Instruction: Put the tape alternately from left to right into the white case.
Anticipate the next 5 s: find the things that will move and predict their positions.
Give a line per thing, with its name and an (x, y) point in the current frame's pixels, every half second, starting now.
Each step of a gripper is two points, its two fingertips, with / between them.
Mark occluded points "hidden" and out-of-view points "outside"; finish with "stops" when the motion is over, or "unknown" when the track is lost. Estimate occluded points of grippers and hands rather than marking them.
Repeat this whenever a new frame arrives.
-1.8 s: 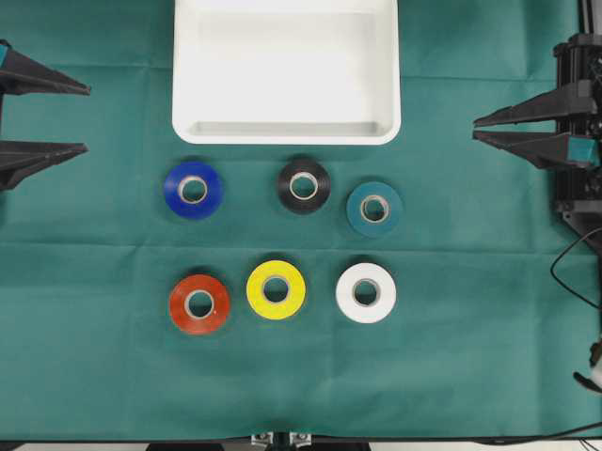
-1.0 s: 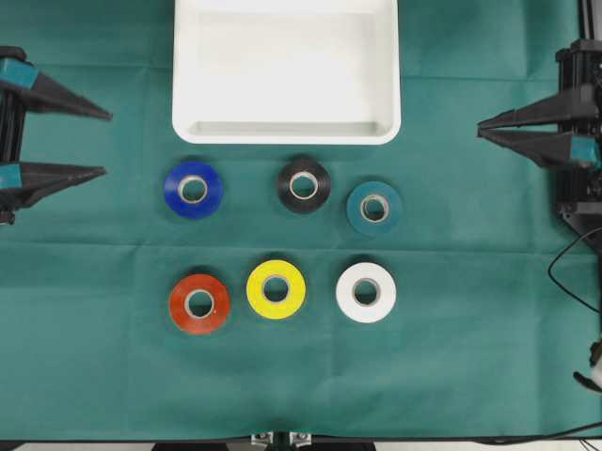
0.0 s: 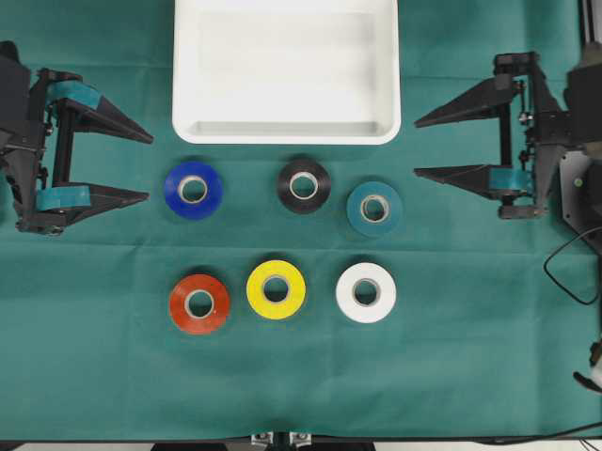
robot's left gripper: (152, 142)/(146, 201) (156, 152)/(154, 207) (166, 160)/(166, 213) (178, 166)/(179, 217) (188, 170)/(189, 220) stops
robot's right gripper: (423, 175)/(421, 120) (392, 181)/(393, 129) (374, 188)/(376, 138) (347, 194)/(351, 147) (334, 199)/(338, 153) (334, 199)/(338, 154) (332, 201)/(336, 156) (314, 207)/(318, 163) (308, 219)/(312, 176) (303, 220)/(307, 178) (298, 221)/(301, 179)

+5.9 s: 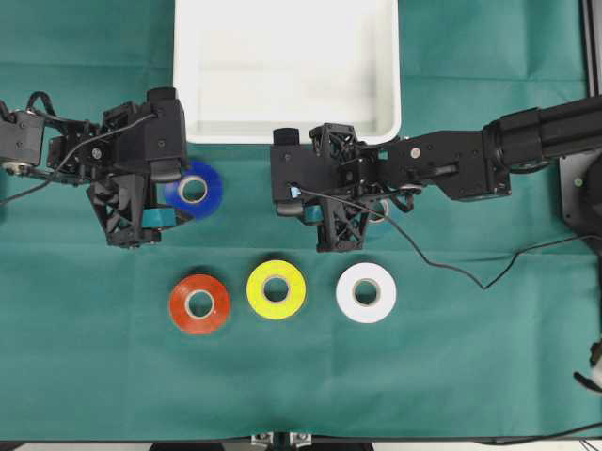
black tape roll: (302, 183) (299, 176) (296, 168) (317, 104) (342, 41) (350, 27) (352, 26) (349, 30) stops
robot's right gripper: (299, 209)/(301, 192) (294, 205)/(296, 187) (295, 196)/(296, 176) (311, 134)/(314, 116) (332, 69)/(339, 52) (340, 47)/(347, 31) (342, 46)/(350, 30) (330, 57)/(352, 13) (330, 57)/(352, 12) (323, 98)/(338, 47) (329, 158)/(335, 104)

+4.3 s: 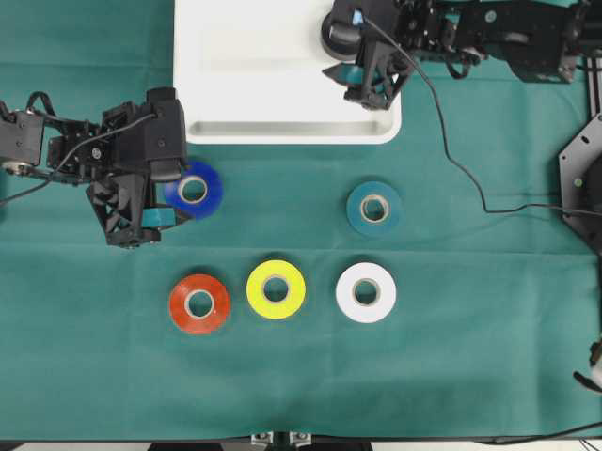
robot's left gripper: (189, 170)/(191, 219) (189, 170)/(191, 219) (189, 170)/(191, 219) (189, 170)/(191, 219) (190, 171)/(192, 220) (188, 177)/(191, 224) (196, 182)/(198, 229) (197, 187)/(199, 233) (195, 189)/(197, 234) (190, 207)/(190, 211) (190, 208)/(190, 213)
robot's right gripper: (323, 74)/(342, 26) (327, 143)/(336, 89) (329, 179)/(332, 124) (330, 209)/(331, 154) (337, 214)/(339, 160) stops

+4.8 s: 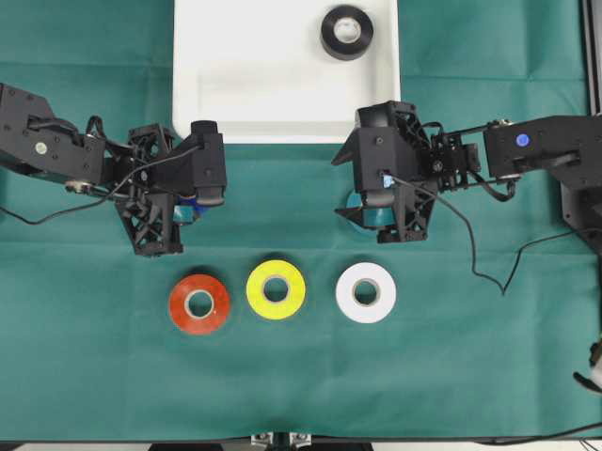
blue tape roll: (192, 186) (188, 189) (185, 187) (196, 124) (216, 68) (225, 37) (228, 38) (231, 39) stops
robot's left gripper: (189, 207)/(190, 211) (192, 212)/(192, 216) (188, 207)/(188, 212) (205, 141)/(206, 145) (227, 88)/(229, 92) (236, 58)/(238, 62) (238, 51)/(239, 55) (237, 46)/(242, 59) (223, 24)/(244, 83) (218, 99)/(222, 166) (198, 155)/(191, 222)

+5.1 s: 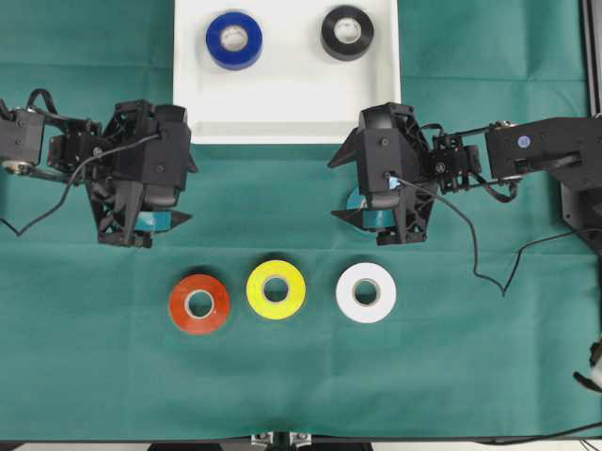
robot's left gripper: (197, 162)/(188, 227) (185, 189)/(173, 245) (179, 193)/(168, 249) stops
robot's right gripper: (334, 216)/(334, 162) (342, 218)/(343, 165) (373, 224)/(378, 173) (382, 229)/(386, 179) (381, 251)/(384, 199) (381, 282)/(381, 230) (374, 288)/(374, 236) (363, 293)/(364, 242) (360, 296)/(362, 246) (358, 284)/(359, 262) (353, 283)/(354, 264)

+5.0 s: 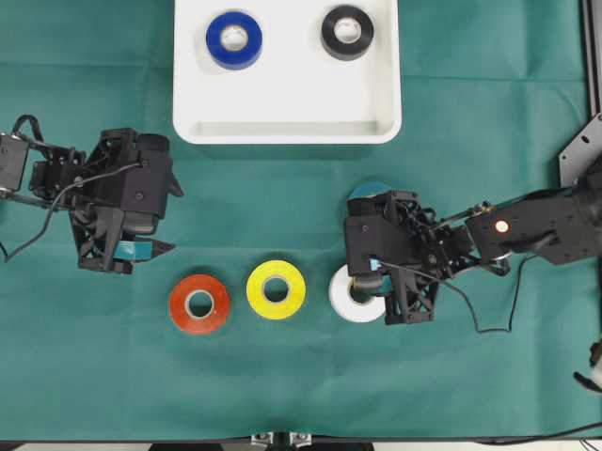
white tape roll: (358, 293) (363, 287) (340, 226) (313, 124) (295, 57) (289, 20) (290, 19) (289, 32) stops
robot's right gripper: (354, 283)/(354, 264) (359, 275)/(360, 255) (337, 218)/(340, 198) (315, 107)/(321, 88) (283, 29)/(292, 12) (291, 7)/outside (291, 7)/outside (283, 20)/outside (283, 20)/outside (282, 50)/(304, 4) (290, 124)/(302, 71)

